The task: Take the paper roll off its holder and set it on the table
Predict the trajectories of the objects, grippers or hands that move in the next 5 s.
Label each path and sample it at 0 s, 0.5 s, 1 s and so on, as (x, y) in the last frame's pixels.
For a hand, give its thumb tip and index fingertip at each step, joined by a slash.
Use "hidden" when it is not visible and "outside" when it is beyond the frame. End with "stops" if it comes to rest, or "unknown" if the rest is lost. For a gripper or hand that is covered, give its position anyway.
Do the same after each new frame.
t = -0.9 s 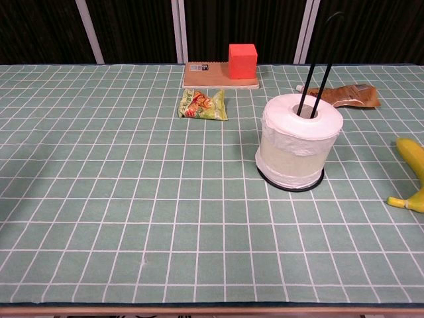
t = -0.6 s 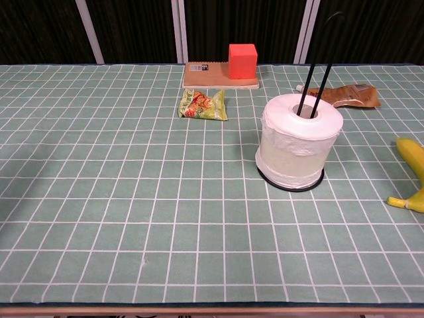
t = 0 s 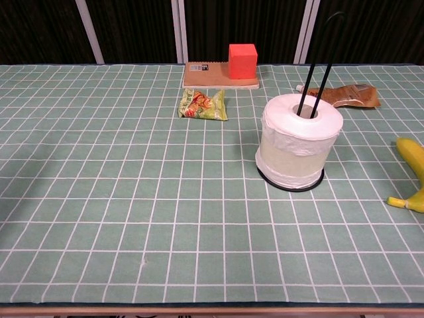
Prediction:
white paper roll: (298, 141) (298, 141) (298, 141) (298, 141) (298, 141) (296, 141) (291, 136) (292, 116) (299, 84) hidden hidden
black wire roll holder: (303, 114) (303, 114) (303, 114) (303, 114) (303, 114) (302, 114) (297, 111) (293, 106) stops
right robot hand: outside outside (411, 160)/(407, 97) (351, 160)/(354, 107) (313, 162)/(321, 113) (295, 163)/(307, 116) (286, 155)/(298, 112) (287, 133)/(299, 92) (295, 103)/(307, 60) outside outside

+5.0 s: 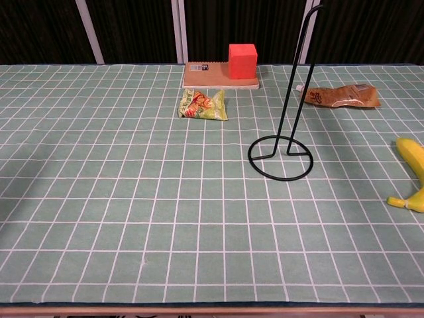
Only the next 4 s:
white paper roll: hidden (423, 30) (412, 138) (354, 181) (292, 172) (272, 177) (267, 194) stops
right robot hand: outside outside outside (366, 209)/(365, 148) (296, 197)/(302, 140) (275, 204)/(283, 145) (290, 213)/(293, 145) (357, 165)/(341, 85) outside

